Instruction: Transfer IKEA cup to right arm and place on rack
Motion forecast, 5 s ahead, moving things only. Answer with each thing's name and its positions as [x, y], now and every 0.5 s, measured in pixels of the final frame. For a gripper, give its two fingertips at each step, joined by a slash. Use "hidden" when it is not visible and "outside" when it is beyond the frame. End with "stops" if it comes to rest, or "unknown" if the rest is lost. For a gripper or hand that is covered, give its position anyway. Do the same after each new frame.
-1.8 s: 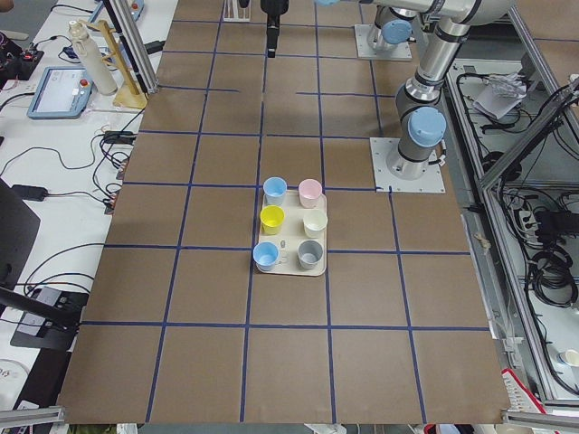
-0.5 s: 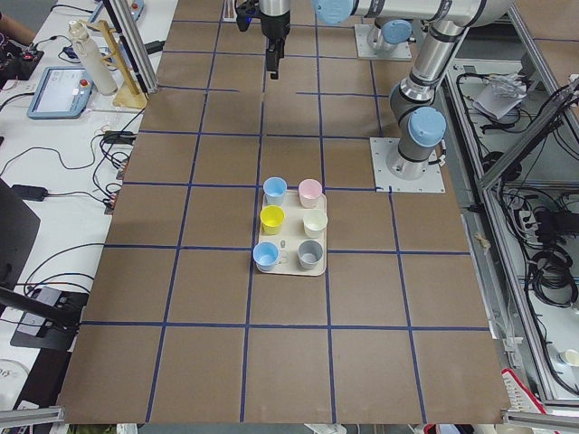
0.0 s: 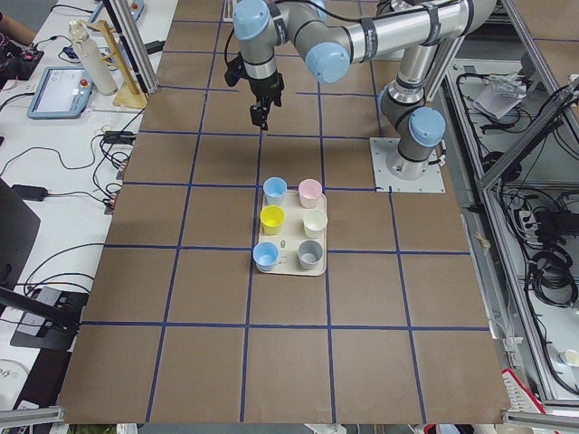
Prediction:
light blue cup: [275, 191] [275, 191] [275, 191] [275, 191] [275, 191] [274, 190] [273, 187] [275, 133] hidden hidden hidden
robot's left gripper: [266, 129]/[278, 107] [255, 167]/[270, 148] [255, 194]/[273, 177] [252, 202]/[270, 185] [256, 204]/[272, 187] [264, 201]/[270, 194] [266, 194]/[266, 193] [268, 151]/[268, 150] [277, 79]/[277, 78] [281, 31]/[281, 30] [284, 7]/[284, 6]

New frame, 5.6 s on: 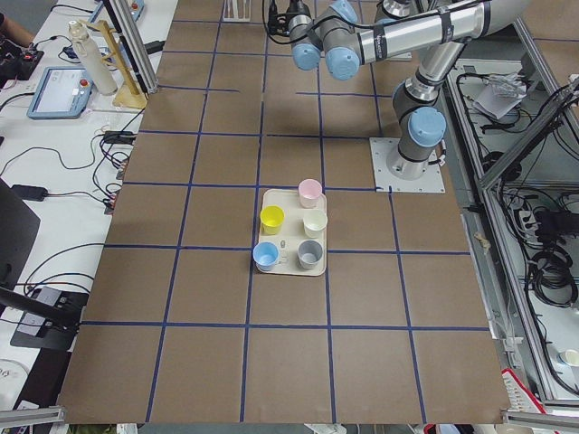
robot's left gripper: outside outside outside outside outside outside [294, 5]/outside [295, 22]/outside [288, 56]/[288, 29] [274, 71]/[278, 50] [276, 68]/[278, 51]

